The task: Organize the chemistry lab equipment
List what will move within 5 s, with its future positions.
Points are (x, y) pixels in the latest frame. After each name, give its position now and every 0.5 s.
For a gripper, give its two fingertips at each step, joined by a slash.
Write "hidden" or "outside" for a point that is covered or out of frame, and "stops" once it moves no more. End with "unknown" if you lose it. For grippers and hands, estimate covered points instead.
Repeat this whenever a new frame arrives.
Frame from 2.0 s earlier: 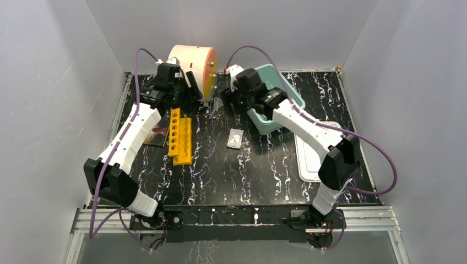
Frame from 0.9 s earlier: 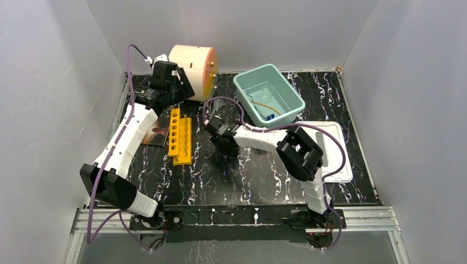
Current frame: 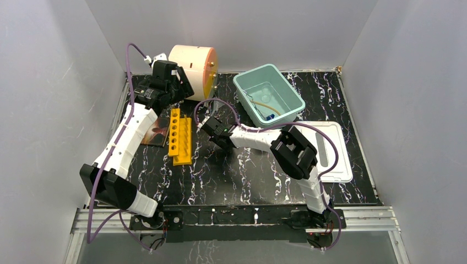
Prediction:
small white packet: hidden (233, 148) (232, 153) (231, 156) (231, 156) (231, 156) (231, 157) (231, 155) (231, 152) (234, 135) (252, 98)
robot's left gripper: (172, 97)/(189, 90) (173, 98)/(189, 90) (178, 104)/(194, 97) (186, 111)/(201, 104) (203, 128)/(215, 123) (221, 150)/(226, 149) (220, 158)/(224, 158) (223, 161)/(225, 160) (223, 161)/(225, 160) (215, 150)/(219, 150) (209, 126)/(217, 126)
robot's right gripper: (231, 143)/(231, 143) (227, 149)/(227, 149) (230, 149)/(230, 149) (238, 125)/(238, 125) (234, 147)/(242, 145) (239, 159)/(250, 160) (236, 157)/(245, 160) (229, 155)/(237, 157) (229, 157)/(231, 157) (232, 151)/(232, 151) (259, 88)/(259, 88)

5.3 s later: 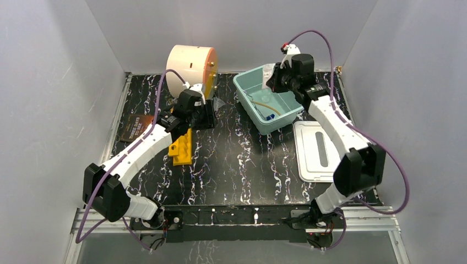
small white packet: (269, 76) hidden hidden (258, 106) hidden hidden hidden hidden hidden (258, 106) (258, 106)
clear plastic funnel: (217, 106) (217, 106) (217, 106) (217, 106) (217, 106) (217, 106) (217, 106) (220, 110) (224, 107) (227, 100) (251, 103)
robot's left gripper: (208, 123)/(218, 122) (208, 121)/(218, 121) (207, 120)/(218, 120) (198, 106)/(211, 105) (179, 97)/(199, 92) (179, 99)/(200, 93) (181, 100)/(202, 95) (182, 100)/(202, 95) (182, 100)/(203, 96) (185, 106)/(205, 101) (187, 104)/(207, 99)
robot's right gripper: (267, 83)/(267, 83) (260, 106)/(260, 106) (256, 104)/(262, 103) (250, 85)/(262, 81) (216, 99)/(225, 94) (215, 97)/(221, 94) (214, 98)/(221, 96) (217, 105)/(221, 104) (220, 107)/(220, 107) (222, 99)/(222, 99) (268, 80)/(268, 80)

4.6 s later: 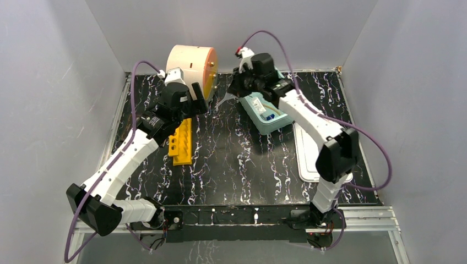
clear plastic funnel: (228, 98) (261, 105) (285, 110) (281, 111) stops
robot's left gripper: (185, 106)/(205, 101) (188, 104)/(208, 100) (189, 106)/(209, 101) (192, 107)/(212, 104) (192, 108)/(213, 104) (195, 111)/(216, 107) (196, 111)/(217, 107) (196, 111)/(217, 107) (196, 111)/(217, 107) (197, 112)/(218, 108) (206, 114)/(226, 111)
robot's right gripper: (229, 90)/(229, 90) (277, 84)/(277, 84) (280, 107)/(280, 107) (277, 106)/(283, 104) (286, 92)/(300, 91) (300, 122)/(315, 124) (296, 151)/(307, 155) (299, 152)/(306, 154) (298, 154)/(303, 155) (298, 151)/(302, 152) (300, 147)/(303, 148)

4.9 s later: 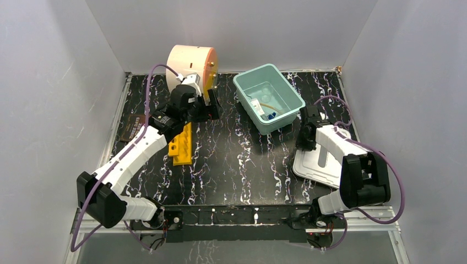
white bin lid: (323, 153) (320, 152) (315, 155) (312, 153) (310, 151) (300, 137) (273, 90) (259, 73) (259, 70) (261, 69) (261, 74)
robot's left gripper: (203, 112)/(223, 109) (242, 128)/(259, 130) (271, 141)/(286, 141) (284, 152)/(295, 153) (289, 153)/(291, 153) (281, 133)/(284, 133) (255, 95)/(257, 94) (246, 79)/(248, 77) (248, 76)/(250, 73) (249, 76)/(251, 74) (248, 82)/(250, 79)
robot's right gripper: (300, 148)/(303, 149) (299, 141)/(302, 142) (296, 141)/(298, 143) (296, 138)/(298, 140) (297, 136)/(299, 139) (298, 111)/(307, 120) (297, 93)/(308, 102) (290, 99)/(301, 107) (300, 94)/(313, 101) (293, 96)/(304, 101) (292, 107)/(298, 110)

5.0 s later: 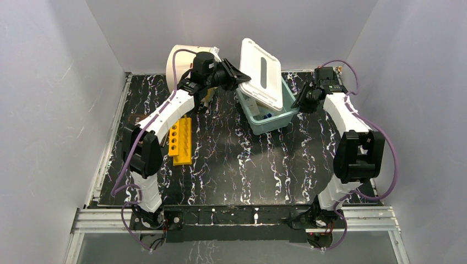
white bin lid: (261, 74) (262, 78) (262, 82) (263, 88) (262, 91) (262, 92) (262, 92) stops
robot's left gripper: (248, 80)/(250, 78) (247, 87)/(248, 85) (250, 91)/(251, 88) (248, 108)/(252, 101) (242, 111)/(253, 100) (239, 113)/(253, 103) (234, 108)/(250, 101) (238, 113)/(249, 109) (241, 114)/(248, 111) (235, 113)/(246, 109) (220, 101)/(241, 97)
robot's right gripper: (292, 107)/(298, 109) (291, 108)/(301, 115) (296, 100)/(307, 107) (296, 100)/(308, 106) (293, 99)/(305, 104) (289, 99)/(302, 104) (286, 102)/(300, 106) (292, 102)/(303, 105) (293, 105)/(301, 107) (292, 105)/(301, 107) (295, 93)/(313, 97)

